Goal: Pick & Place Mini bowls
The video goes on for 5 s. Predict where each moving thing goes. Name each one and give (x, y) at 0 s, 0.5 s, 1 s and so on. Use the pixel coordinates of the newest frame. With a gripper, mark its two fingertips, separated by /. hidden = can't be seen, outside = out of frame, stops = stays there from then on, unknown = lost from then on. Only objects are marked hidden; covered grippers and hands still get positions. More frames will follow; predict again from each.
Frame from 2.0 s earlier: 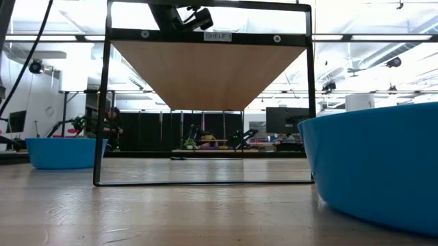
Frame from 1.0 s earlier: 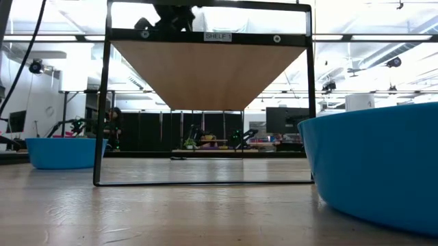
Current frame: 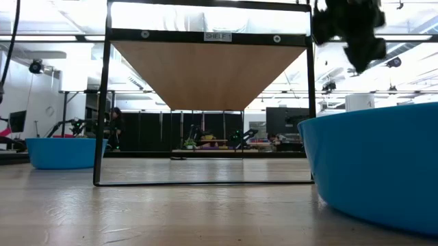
blue mini bowl: hidden hidden hidden hidden hidden (376, 45) (305, 12) (248, 20) (229, 35) (216, 38) (214, 38)
robot's right gripper: (355, 66)/(359, 75) (393, 120)/(397, 123) (398, 141)/(401, 143) (411, 150)/(412, 151) (409, 128)/(409, 128) (381, 62)/(381, 62) (316, 28)/(316, 28) (262, 44)/(262, 44) (244, 56)/(244, 56) (235, 52)/(237, 56) (244, 29)/(248, 39)

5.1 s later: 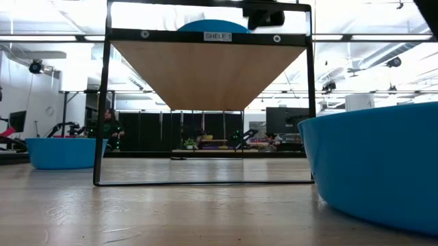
blue mini bowl: (400, 166) (400, 166) (400, 166) (400, 166) (400, 166) (400, 166) (418, 83) (433, 17) hidden hidden (229, 9)
robot's right gripper: (248, 18)/(252, 29) outside outside/(400, 3) outside outside outside outside outside outside outside (249, 19)/(249, 19)

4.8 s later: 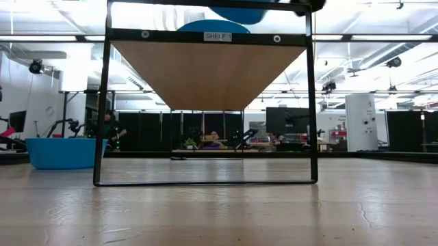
blue mini bowl: (238, 3) (220, 17) (219, 26) (220, 34) stops
robot's left gripper: outside outside outside outside outside outside outside outside (96, 34)/(101, 30) (68, 93)/(71, 90) (58, 121)/(60, 117)
robot's right gripper: (267, 9)/(267, 9) (244, 31)/(244, 31) (247, 44)/(247, 44) (240, 34)/(250, 44) (240, 12)/(248, 21) (244, 37)/(244, 37) (244, 41)/(244, 41) (241, 23)/(241, 23) outside outside outside

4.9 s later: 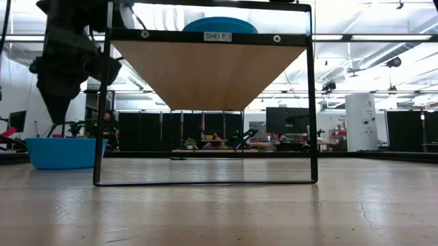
blue mini bowl: (220, 39) (220, 39) (220, 39) (220, 39) (220, 39) (220, 39) (220, 39) (216, 39) (207, 38) stops
blue mini bowl: (220, 34) (220, 34) (220, 34) (220, 34) (220, 34) (220, 34) (220, 34) (216, 35) (206, 34) stops
blue mini bowl: (66, 153) (66, 153) (67, 153) (59, 145) (120, 84) (181, 22) (214, 19) (211, 21) (205, 30) stops
robot's left gripper: (60, 117)/(62, 114) (58, 134)/(60, 131) (59, 143)/(60, 141) (72, 126)/(72, 126) (114, 31)/(114, 31) outside outside outside outside outside outside

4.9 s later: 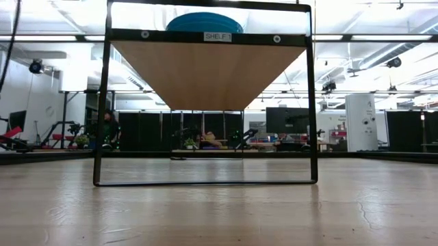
robot's left gripper: outside outside outside outside outside (76, 4)/(76, 4) (73, 6)/(73, 6) stops
robot's right gripper: outside outside outside (349, 27)/(349, 27) (358, 21)/(358, 21) (368, 20)/(368, 20) (373, 11)/(373, 11) stops

